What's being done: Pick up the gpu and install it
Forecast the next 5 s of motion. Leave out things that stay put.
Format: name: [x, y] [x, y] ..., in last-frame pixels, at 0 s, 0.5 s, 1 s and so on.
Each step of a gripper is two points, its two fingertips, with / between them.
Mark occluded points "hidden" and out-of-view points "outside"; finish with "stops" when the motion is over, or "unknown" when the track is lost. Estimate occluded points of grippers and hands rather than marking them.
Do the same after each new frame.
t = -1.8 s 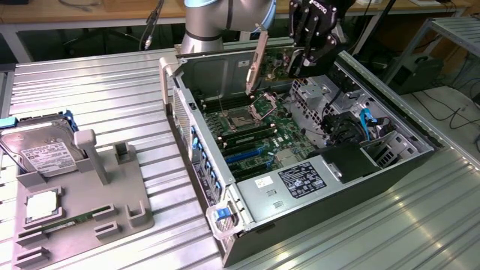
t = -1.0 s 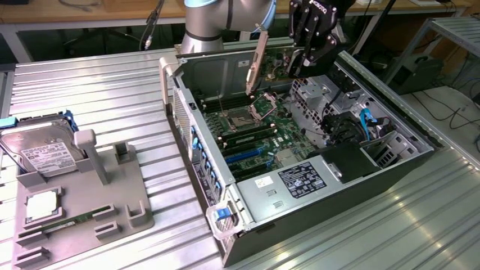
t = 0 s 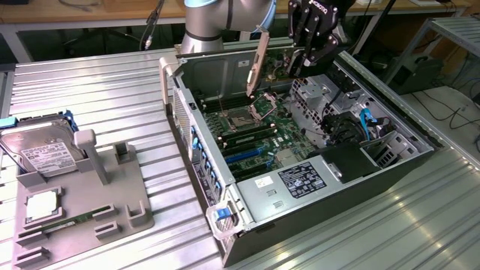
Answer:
green graphics card: [289, 64] [289, 64] [289, 64] [288, 67] [286, 71] [283, 76] [279, 80] [276, 85] [273, 89] [269, 93] [265, 97]
gripper: [295, 66]/[301, 73] [295, 66]/[301, 73] [295, 67]/[300, 73] [294, 70]/[299, 76] [292, 74]/[297, 80] [289, 77]/[294, 83] [286, 81]/[291, 87] [281, 85]/[286, 92] [276, 90]/[281, 96] [272, 94]/[276, 101] [269, 98]/[274, 105]

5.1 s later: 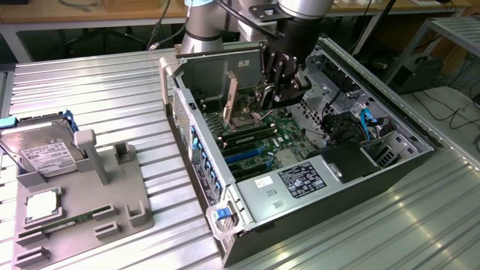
green graphics card: [265, 98] [263, 101] [262, 104] [260, 107] [259, 110] [256, 114] [254, 116] [253, 119] [253, 123] [252, 125] [252, 127]
gripper: [269, 99]/[274, 105] [268, 101]/[273, 107] [266, 103]/[271, 110] [264, 107]/[268, 114] [262, 110]/[267, 116] [260, 113]/[264, 120] [258, 116]/[262, 123] [256, 119]/[260, 125] [255, 122]/[259, 129] [255, 125]/[258, 131] [254, 127]/[258, 133]

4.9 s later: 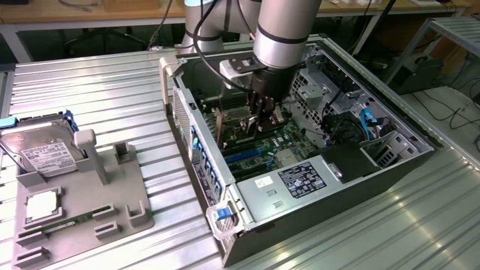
green graphics card: [252, 127] [251, 129] [251, 132] [250, 133] [249, 136] [248, 138] [247, 139] stops
gripper: [254, 126]/[258, 133] [254, 129]/[258, 135] [253, 131]/[257, 137] [252, 133]/[256, 139] [251, 135]/[255, 142] [250, 137]/[254, 144] [249, 139]/[253, 145] [248, 141]/[252, 147] stops

